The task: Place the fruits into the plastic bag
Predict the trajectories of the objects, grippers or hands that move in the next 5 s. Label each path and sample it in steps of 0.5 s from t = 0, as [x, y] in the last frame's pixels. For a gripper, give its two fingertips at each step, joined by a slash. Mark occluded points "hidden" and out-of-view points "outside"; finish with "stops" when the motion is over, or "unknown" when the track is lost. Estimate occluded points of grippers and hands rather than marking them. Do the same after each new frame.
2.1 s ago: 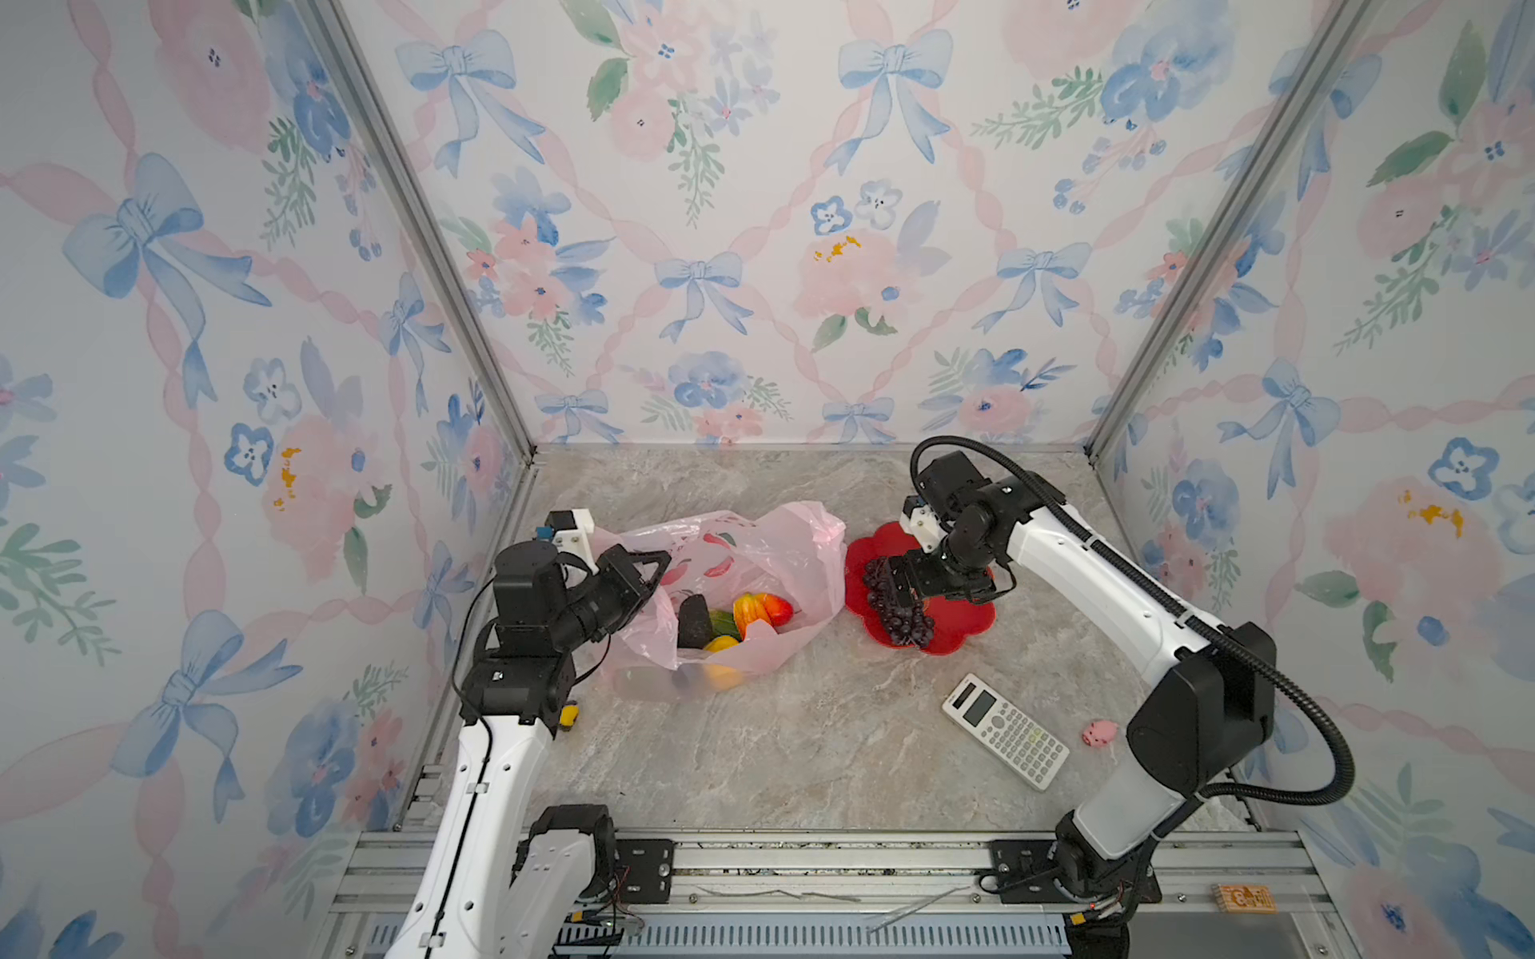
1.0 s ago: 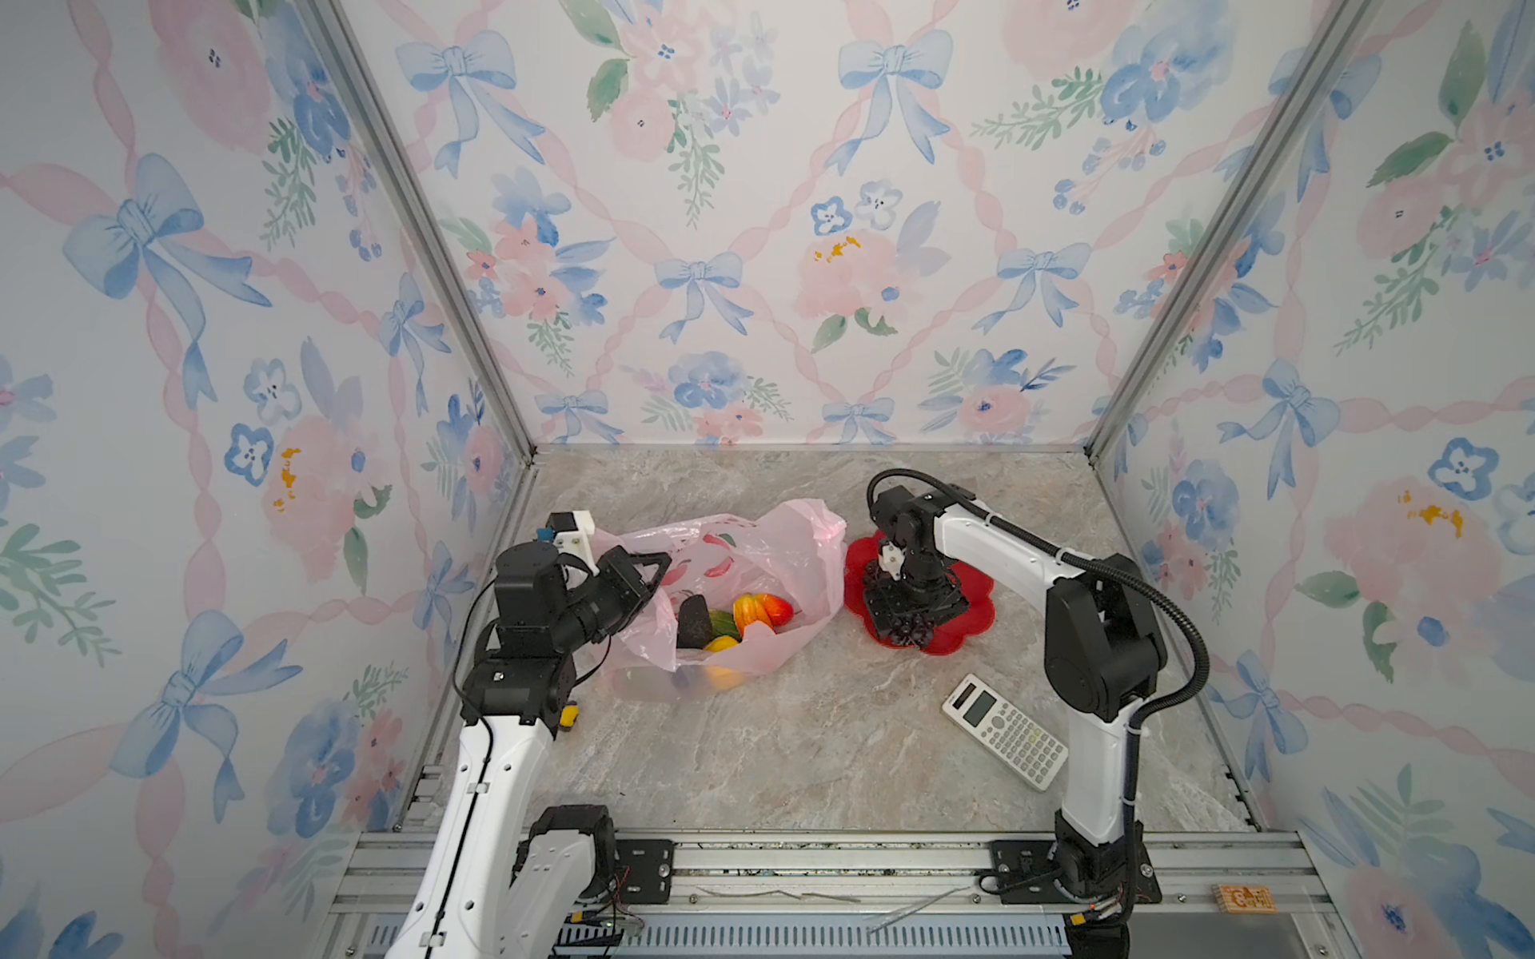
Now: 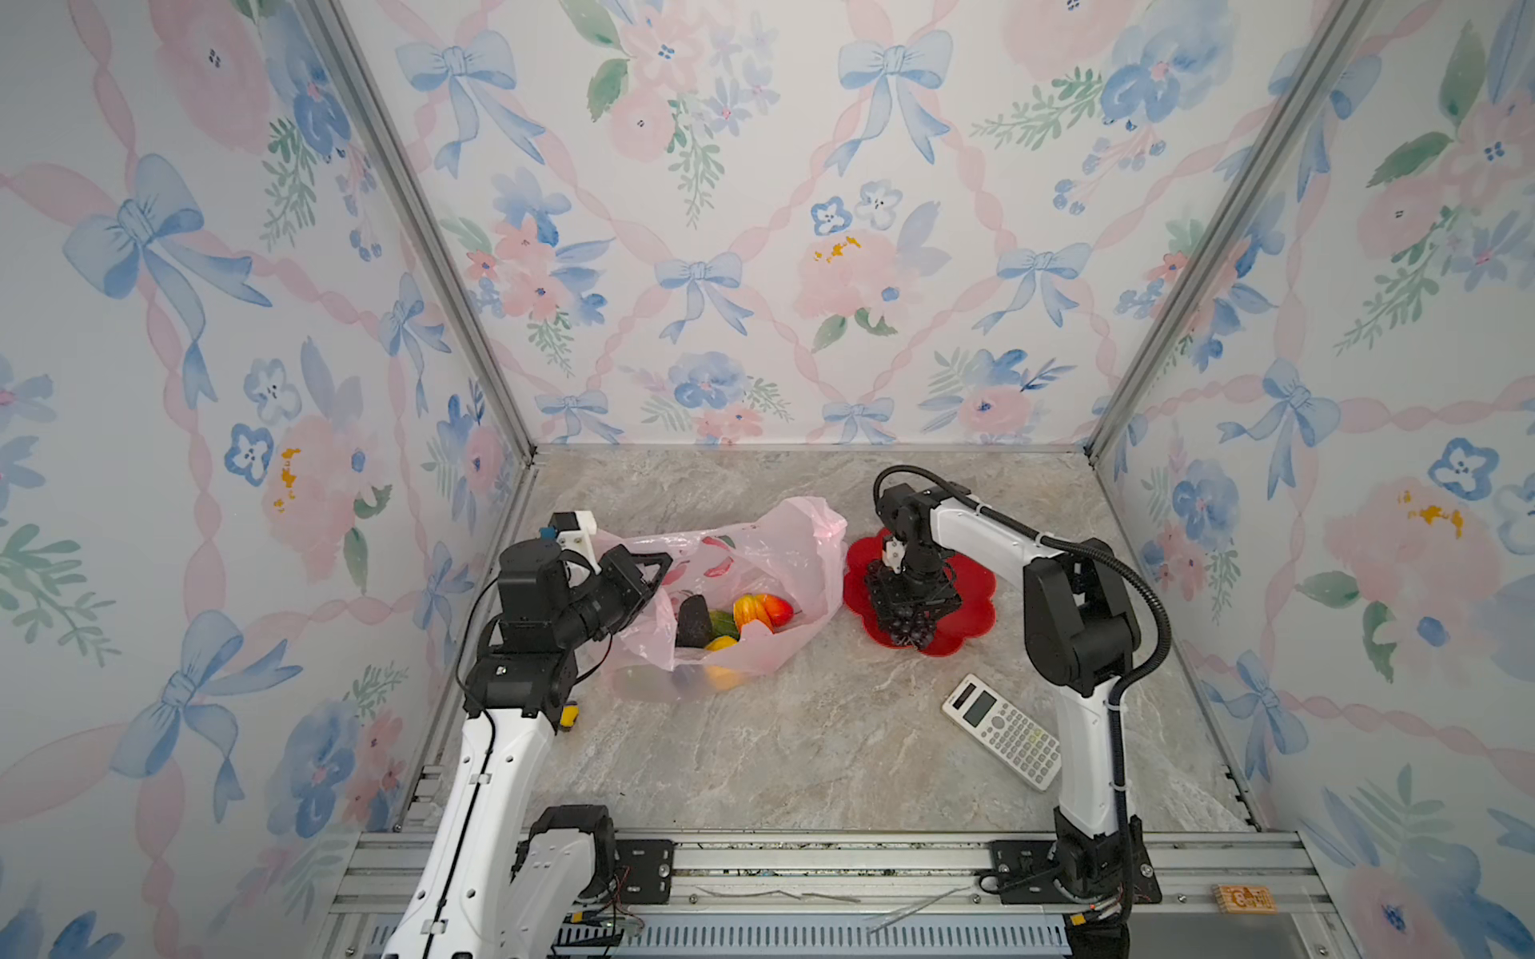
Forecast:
purple grape bunch: [899, 604] [903, 602] [906, 598] [907, 593] [905, 584] [920, 562] [944, 537] [958, 460] [904, 403] [817, 428] [763, 506]
robot's right gripper: [883, 627]/[931, 620] [890, 623]/[936, 615] [895, 615]/[935, 613] [904, 605]/[922, 610] [898, 592]/[909, 600] [915, 564]/[923, 573] [942, 539]/[949, 546] [962, 454]/[967, 460] [900, 390]/[904, 393] [807, 419]/[810, 421] [754, 504]/[759, 505]

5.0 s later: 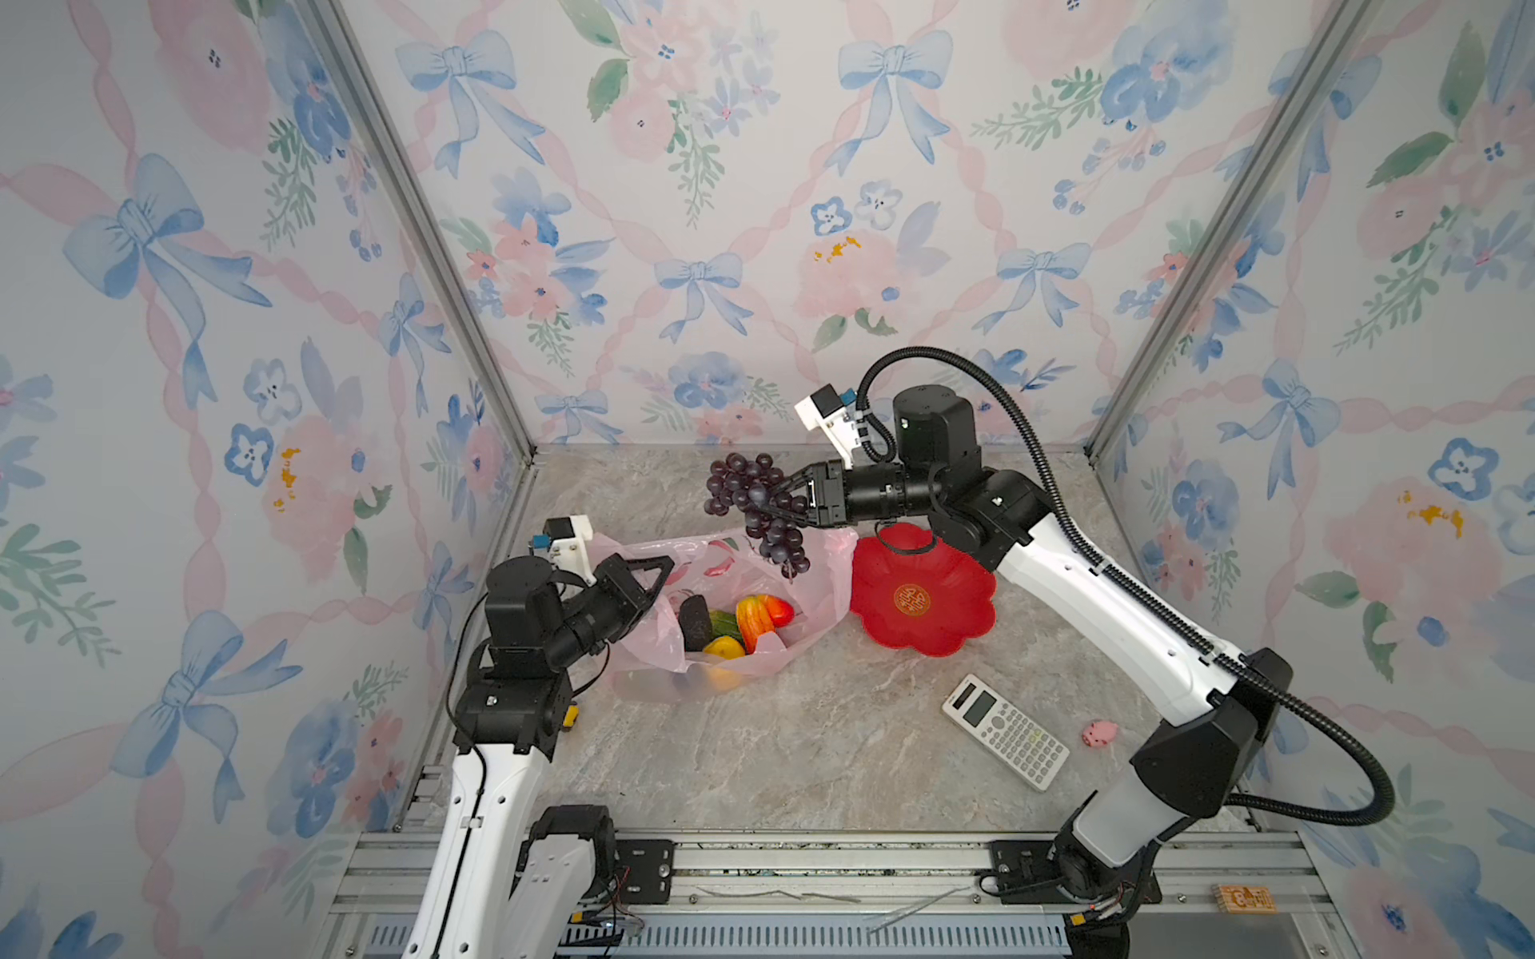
purple grape bunch: [763, 506] [763, 580] [751, 607] [742, 599] [732, 602] stops
robot's right gripper: [754, 504]/[759, 504] [753, 577]/[759, 578] [747, 609]/[756, 612] [727, 581]/[739, 590] [726, 600]/[746, 612] [703, 584]/[753, 598] [707, 578]/[762, 568] [751, 551]/[812, 519] [895, 495]/[943, 515] [827, 520]/[858, 535] [789, 538]/[817, 551]

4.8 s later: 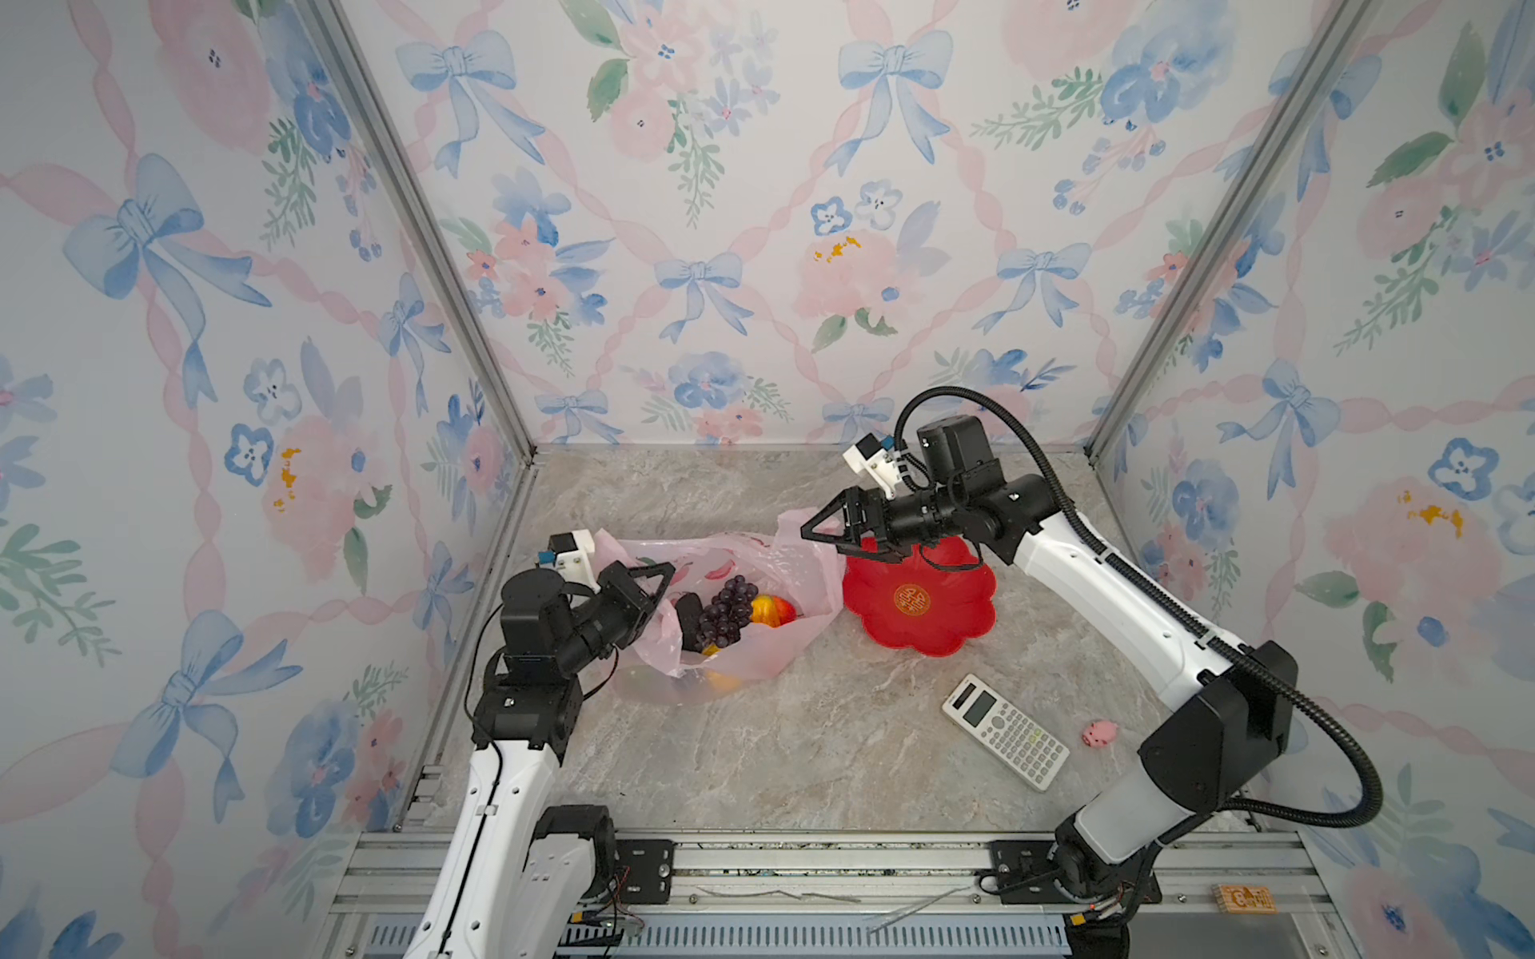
purple grape bunch: [729, 611] [729, 611] [729, 611] [729, 611] [729, 611] [726, 611] [719, 577] hidden [748, 501] hidden hidden
pink plastic bag: [724, 604] [720, 606] [721, 607] [722, 607] [722, 607] [721, 601] [709, 555] [719, 500] [742, 482] [751, 518] [752, 522]
robot's left gripper: [671, 568]/[672, 567] [671, 566]/[672, 564] [671, 565]/[671, 564] [668, 565]/[669, 564] [667, 566]/[667, 565] [665, 566]/[666, 564] [640, 453]/[641, 452] [675, 375]/[676, 374] [708, 380]/[709, 379] [791, 434]/[791, 433] [828, 494]/[840, 481]
robot's right gripper: [802, 534]/[832, 548] [777, 538]/[801, 552] [805, 570]/[846, 572] [798, 585]/[839, 584] [806, 565]/[846, 559] [823, 552]/[832, 551] [815, 458]/[817, 458] [805, 349]/[806, 350] [820, 343]/[821, 344] [811, 406]/[812, 407] [811, 411]/[818, 418]

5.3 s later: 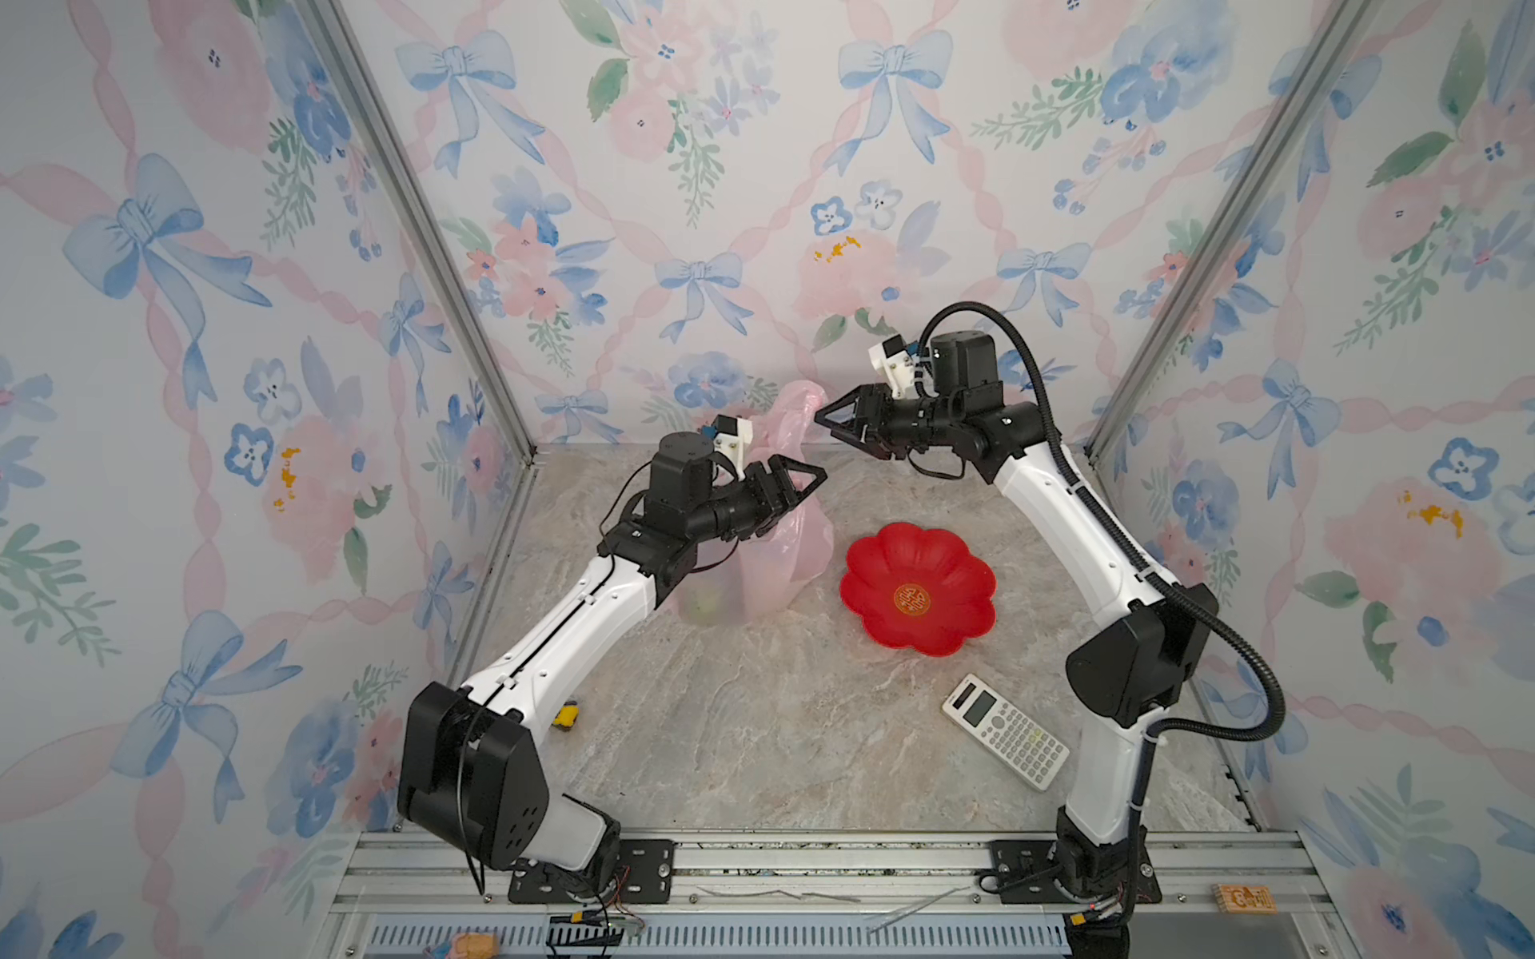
robot's left gripper: [800, 497]/[824, 474] [746, 495]/[777, 470] [665, 491]/[701, 464] [601, 518]/[649, 489] [551, 573]/[603, 537] [533, 602]/[594, 573] [541, 606]/[602, 579] [549, 609]/[611, 587] [558, 602]/[619, 584] [581, 592]/[641, 584] [586, 587]/[646, 581]
robot's right gripper: [817, 416]/[833, 430] [832, 426]/[868, 444] [889, 438]/[927, 456] [951, 471]/[998, 473] [965, 485]/[1022, 473] [991, 543]/[1053, 546] [994, 569]/[1053, 573] stops

